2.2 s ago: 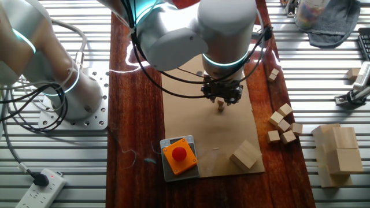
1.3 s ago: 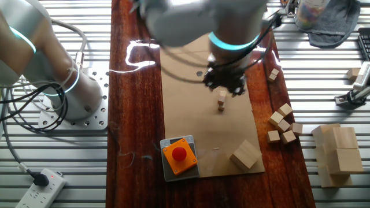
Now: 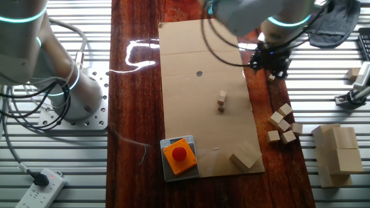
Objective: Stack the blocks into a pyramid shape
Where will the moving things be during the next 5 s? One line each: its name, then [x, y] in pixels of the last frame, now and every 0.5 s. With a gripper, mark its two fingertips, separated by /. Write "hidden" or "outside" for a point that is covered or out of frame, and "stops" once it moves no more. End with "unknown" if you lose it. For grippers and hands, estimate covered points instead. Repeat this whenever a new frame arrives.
gripper: [257, 73]/[273, 79] [257, 74]/[273, 81] [259, 76]/[275, 82] [257, 74]/[273, 81] [257, 74]/[273, 80] [257, 74]/[273, 80] [257, 74]/[274, 80] [264, 74]/[281, 79] [266, 76]/[278, 80] [266, 77]/[277, 80] [270, 79]/[274, 80]

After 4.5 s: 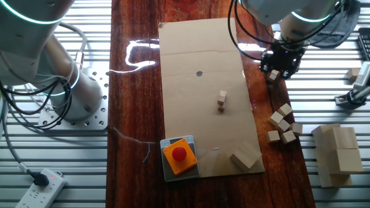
small wooden cube: [272, 77] [267, 80] [262, 83] [257, 86] [249, 86] [239, 87] [230, 88] [225, 89] stops
gripper: [266, 77]/[277, 80] [269, 78]/[274, 80] [270, 83]/[275, 85] [254, 87]/[259, 88] [239, 89]/[244, 91] [232, 89]/[237, 91] [227, 90]/[232, 92] [223, 91]/[228, 93] stops

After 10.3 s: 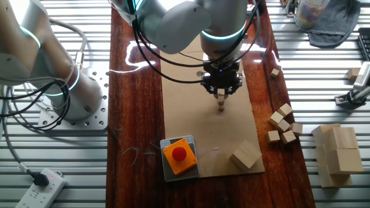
gripper: [218, 96]/[224, 96] [216, 96]/[228, 97] [217, 96]/[229, 96] [216, 94]/[228, 94] [225, 89]/[237, 91] [250, 79]/[251, 79] [269, 70]/[269, 70] [277, 70]/[277, 70] [277, 70]/[280, 73] [271, 66]/[284, 75] [268, 67]/[282, 76]

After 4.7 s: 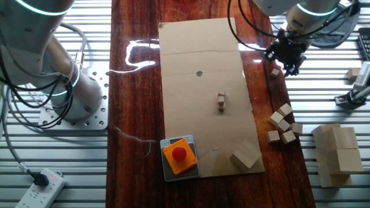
small wooden cube: [275, 73] [275, 73] [274, 73] [274, 74] [276, 80] [267, 87] [254, 94] [237, 98] [225, 99] [223, 94] [222, 90]
gripper: [270, 66]/[284, 75] [268, 68]/[281, 76] [272, 71]/[277, 75] [272, 73]/[277, 75] [274, 80]/[278, 83] [265, 87]/[269, 90] [253, 93]/[256, 97] [235, 96]/[238, 101] [225, 96]/[227, 101] [223, 91]/[225, 96] [221, 91]/[223, 96]

